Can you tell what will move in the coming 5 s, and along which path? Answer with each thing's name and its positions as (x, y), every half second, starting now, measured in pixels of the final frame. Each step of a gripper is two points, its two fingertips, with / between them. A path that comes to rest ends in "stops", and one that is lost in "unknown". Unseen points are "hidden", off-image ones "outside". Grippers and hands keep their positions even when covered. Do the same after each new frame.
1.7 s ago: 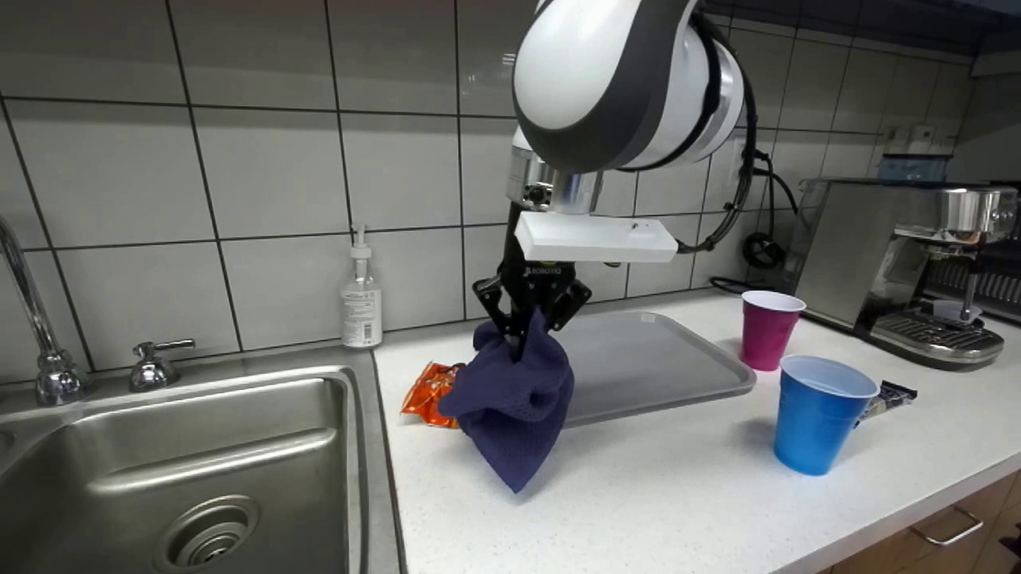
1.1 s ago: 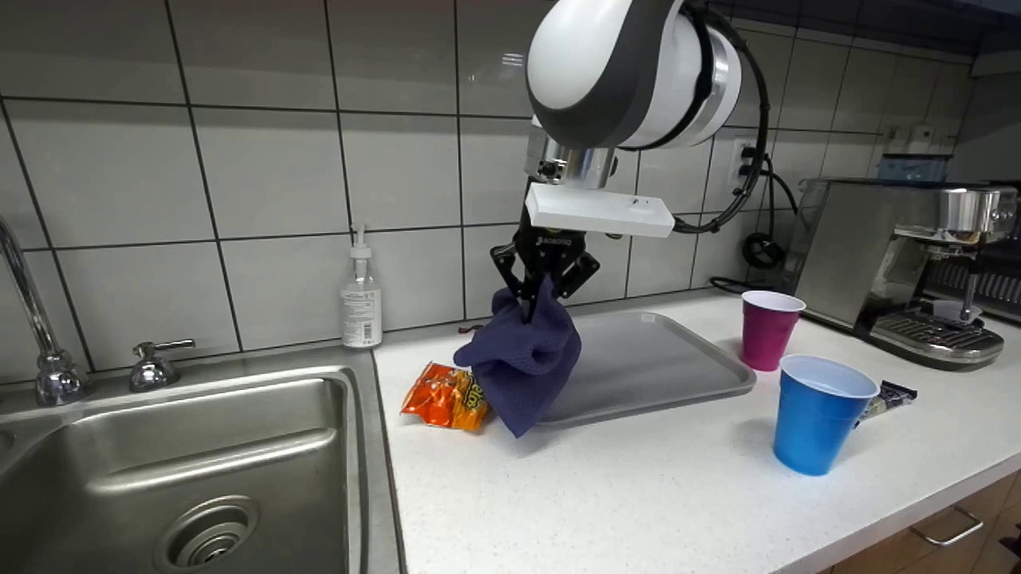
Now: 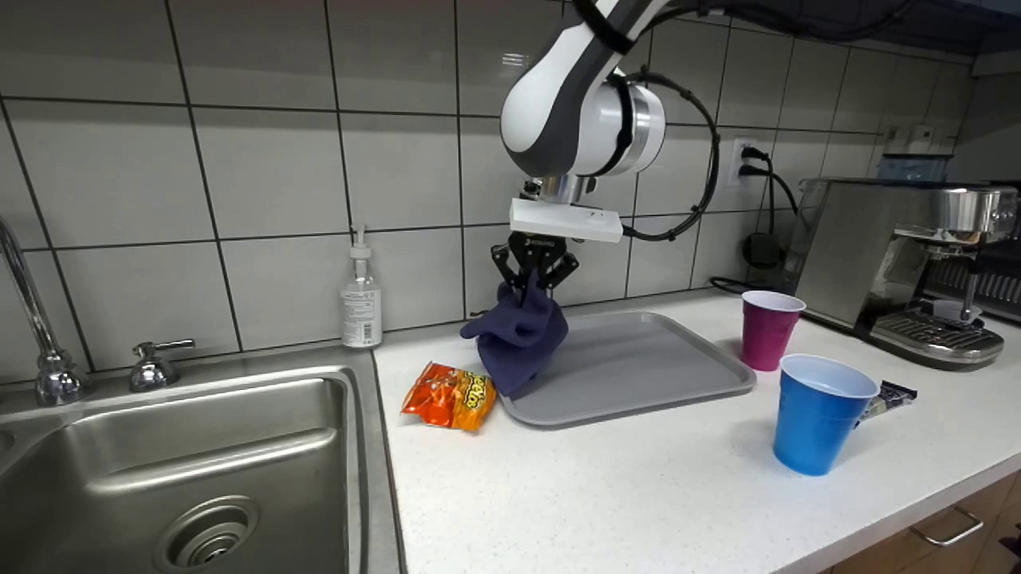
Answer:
gripper: (527, 309)/(521, 309) (524, 316)/(517, 316) (535, 314)/(503, 314) (546, 308)/(495, 307) (561, 312)/(507, 312) (582, 314)/(526, 313) (606, 312)/(546, 310) (642, 309)/(579, 306) (694, 299)/(632, 295) (742, 301)/(678, 299) (773, 322)/(707, 322)

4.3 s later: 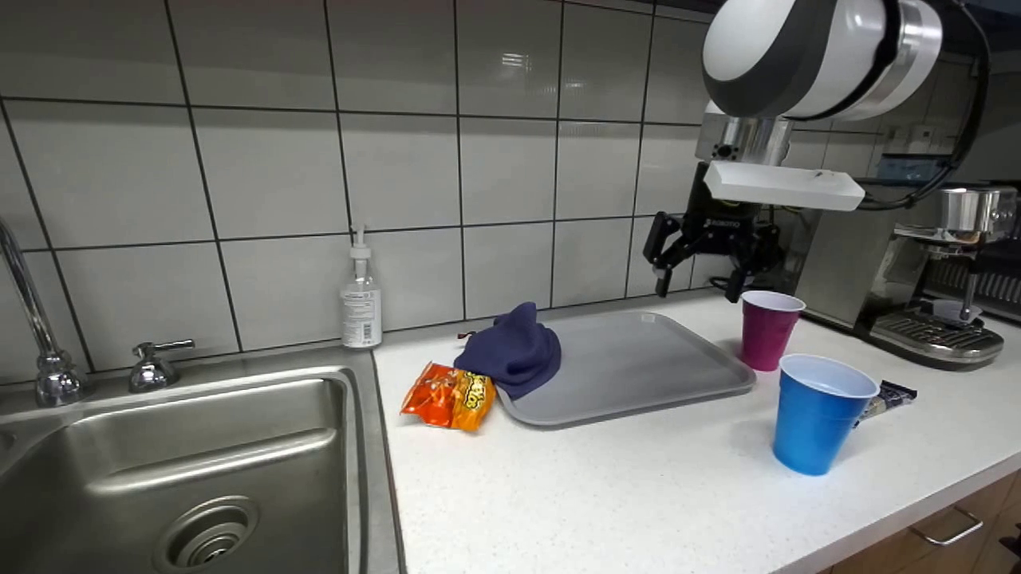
blue plastic cup: (820, 413) (820, 413) (820, 413) (820, 413) (820, 413) (819, 413) (809, 411) (797, 413) (782, 410) (745, 389) (702, 359)
gripper: (727, 299)/(664, 296) (765, 314)/(699, 313) (788, 336)/(719, 337) (799, 359)/(729, 361) (802, 380)/(732, 383) (801, 389)/(732, 393) (779, 398)/(746, 400) (760, 395)/(756, 395) (754, 390)/(750, 390) (720, 366)/(716, 367) (677, 336)/(674, 336)

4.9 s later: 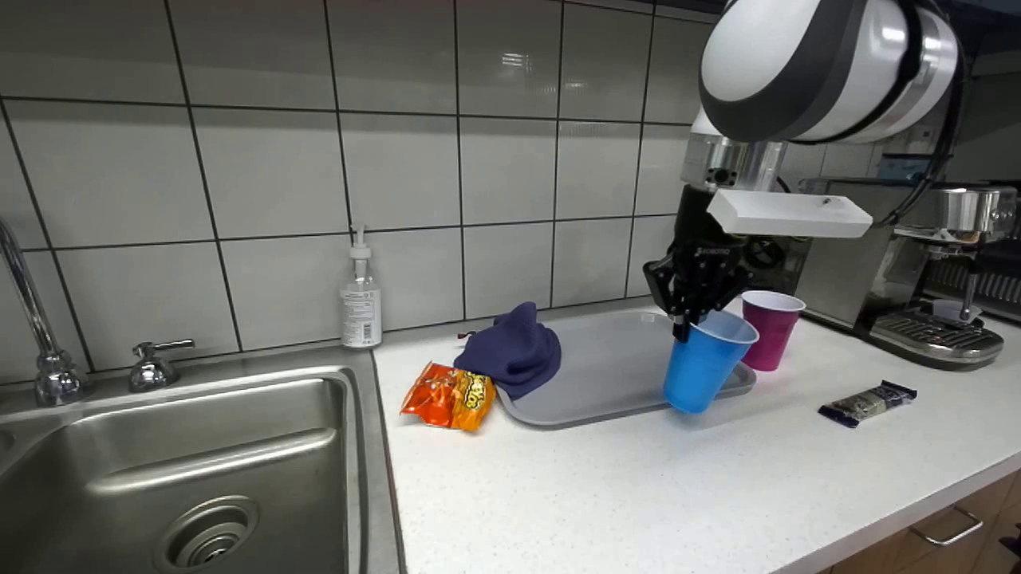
blue plastic cup: (707, 360) (675, 351) (643, 341) (617, 338) (609, 345) (601, 351) (595, 356) stops
gripper: (683, 339)/(680, 339) (646, 322)/(643, 323) (614, 320)/(611, 320) (592, 320)/(590, 321) (579, 336)/(576, 336) (574, 341)/(571, 342) (572, 341)/(568, 342) (585, 337)/(558, 344) (595, 320)/(544, 333) (605, 299)/(552, 310) (636, 294)/(582, 305)

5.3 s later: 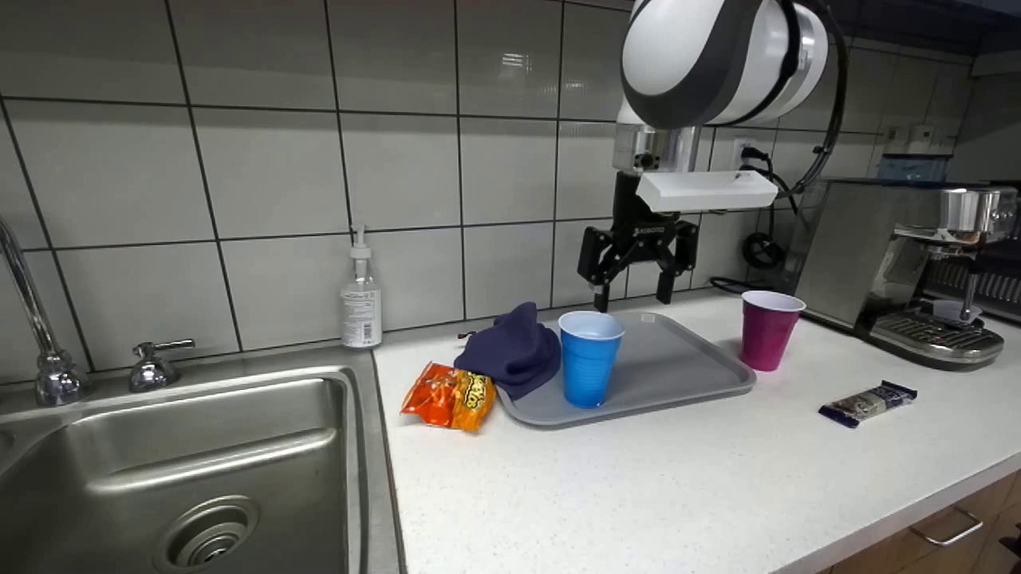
gripper: (658, 300)/(603, 310) (703, 317)/(643, 324) (748, 334)/(685, 339) (794, 342)/(726, 343) (806, 346)/(737, 347) (807, 347)/(738, 348) (826, 356)/(752, 353) (858, 372)/(779, 361) (874, 382)/(796, 368) (878, 393)/(804, 376) (887, 402)/(815, 385)

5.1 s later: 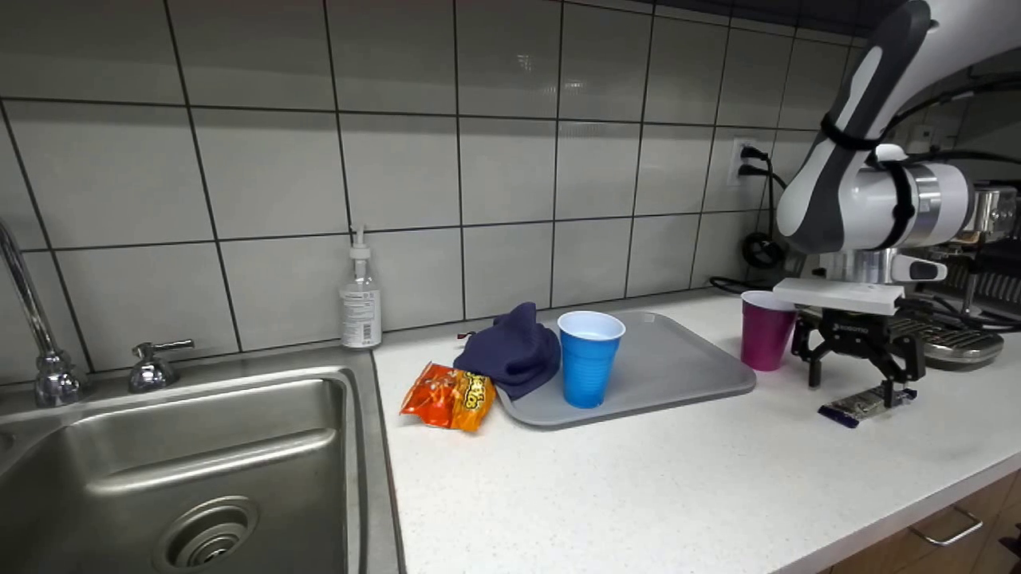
wrapped snack bar: (868, 403) (868, 403) (868, 403) (868, 405) (869, 405) (869, 386) (854, 382) (838, 379) (822, 376) (788, 367) (753, 358)
gripper: (889, 404)/(818, 387) (902, 406)/(829, 388) (909, 406)/(837, 388) (890, 408)/(852, 399) (882, 407)/(860, 401) (882, 390)/(861, 384) (881, 375)/(859, 369) (862, 371)/(839, 366) (833, 374)/(809, 371) (798, 370)/(775, 368) (761, 354)/(740, 352)

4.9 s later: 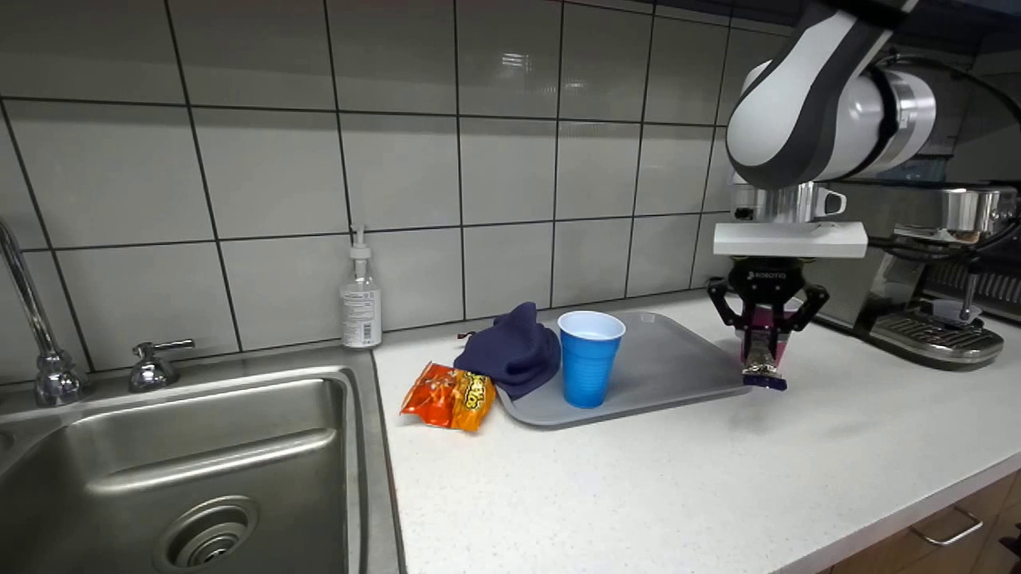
wrapped snack bar: (763, 360) (727, 352) (698, 352) (673, 357) (659, 356) stops
gripper: (770, 356)/(749, 355) (736, 348)/(717, 347) (707, 349)/(689, 349) (684, 355)/(667, 354) (669, 354)/(653, 353) (664, 355)/(649, 354) (670, 356)/(648, 355) (692, 331)/(641, 328) (717, 321)/(660, 319) (750, 324)/(689, 325) (780, 333)/(715, 336)

